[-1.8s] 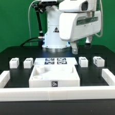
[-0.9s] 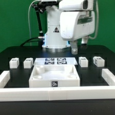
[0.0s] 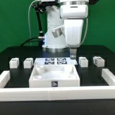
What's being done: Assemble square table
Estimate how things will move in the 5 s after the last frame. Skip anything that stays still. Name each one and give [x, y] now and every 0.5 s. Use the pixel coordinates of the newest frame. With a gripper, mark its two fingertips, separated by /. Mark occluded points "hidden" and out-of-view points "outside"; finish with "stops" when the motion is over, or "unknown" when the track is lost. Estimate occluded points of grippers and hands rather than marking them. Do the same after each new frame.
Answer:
white square tabletop: [54, 76] [54, 76] [54, 76] [54, 76] [54, 76] [55, 76] [54, 76] [55, 75] [61, 77] [72, 78] [78, 79]
gripper: [73, 59]/[73, 55] [71, 60]/[70, 56] [63, 63]/[63, 58] [62, 64]/[61, 59] [59, 68]/[59, 62] [59, 72]/[59, 66] [59, 69]/[59, 68] [59, 69]/[59, 68] [67, 70]/[67, 70] [74, 71]/[74, 70] [79, 72]/[79, 72]

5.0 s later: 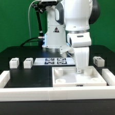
white square tabletop: [78, 79] [81, 80] [85, 80] [86, 80] stops
gripper: [79, 72]/[79, 72] [86, 73]/[85, 73] [86, 75]/[85, 72] [87, 76]/[84, 70] [86, 63]/[88, 59] [91, 60]/[95, 57] [92, 58]/[103, 56] [93, 58]/[108, 56] [95, 57]/[110, 55] [93, 57]/[108, 55] [95, 54]/[109, 53]

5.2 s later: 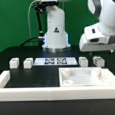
white table leg: [99, 61] [99, 61] [99, 61] [99, 61] [100, 61] [100, 58] [99, 51] [100, 48] [101, 47] [101, 48] [100, 50]
gripper: [94, 55]/[108, 54] [93, 57]/[107, 56] [93, 59]/[107, 58] [93, 61]/[107, 60] [97, 61]/[103, 60] [97, 61]/[103, 60] [95, 47]/[102, 46] [96, 50]/[102, 49] [97, 43]/[104, 42] [97, 50]/[104, 49] [97, 49]/[105, 47]

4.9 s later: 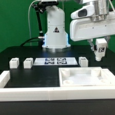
white table leg: [100, 49] [100, 52] [100, 53] [100, 54] [106, 61] [106, 66] [107, 68] [106, 69] [106, 71] [105, 71] [105, 71]
gripper: [96, 50]/[104, 48] [96, 51]/[104, 49] [94, 53]/[102, 51] [95, 54]/[103, 52] [100, 61]/[109, 60] [101, 67]/[110, 65] [102, 69]/[111, 68] [101, 70]/[109, 69] [101, 72]/[110, 70] [95, 73]/[114, 69] [95, 69]/outside

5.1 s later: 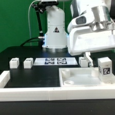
gripper: [95, 66]/outside [92, 72]/[112, 68] [95, 69]/[114, 64] [99, 70]/outside [103, 69]/[112, 67] [101, 69]/[112, 68] [100, 69]/[110, 69] [101, 68]/[108, 70] [96, 68]/[114, 70] [94, 70]/outside [94, 71]/outside

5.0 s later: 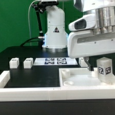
gripper: [94, 71]/outside [95, 71]/[114, 67] [100, 70]/[109, 68] [100, 70]/[110, 69] [100, 70]/[110, 70] [99, 70]/[108, 71] [100, 69]/[107, 71] [99, 68]/outside [96, 68]/outside [95, 69]/outside [95, 70]/outside

